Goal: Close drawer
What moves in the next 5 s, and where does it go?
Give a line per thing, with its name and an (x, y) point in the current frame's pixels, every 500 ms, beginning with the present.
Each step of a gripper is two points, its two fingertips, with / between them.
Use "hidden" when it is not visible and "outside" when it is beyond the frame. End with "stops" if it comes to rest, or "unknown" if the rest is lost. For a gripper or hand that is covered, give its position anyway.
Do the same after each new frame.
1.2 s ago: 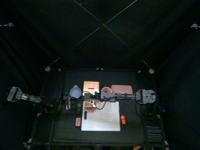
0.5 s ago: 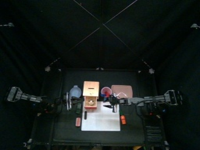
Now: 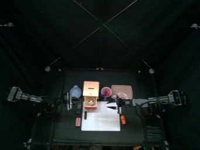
wooden drawer with red front: (91, 102) (91, 102) (91, 102) (91, 102) (91, 102) (91, 102) (91, 102) (90, 101) (90, 98) (90, 96) (90, 96)
robot's left gripper: (81, 99)/(81, 104) (81, 98)/(82, 103) (84, 87)/(85, 89) (87, 82)/(87, 83) (92, 78)/(92, 79) (93, 78)/(93, 79) (94, 81)/(94, 82) stops
robot's right gripper: (108, 108)/(108, 102) (109, 108)/(108, 103) (105, 111)/(105, 111) (100, 116)/(99, 116) (94, 118)/(94, 117) (92, 118)/(92, 118) (90, 115)/(90, 115) (90, 112)/(90, 112) (90, 106)/(90, 105) (89, 105)/(89, 104) (89, 106)/(89, 106)

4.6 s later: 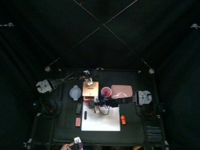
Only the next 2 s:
robot's right gripper: (89, 105)/(89, 105) (89, 107)/(89, 107) (90, 110)/(90, 110) (90, 105)/(90, 105) (90, 102)/(90, 102)

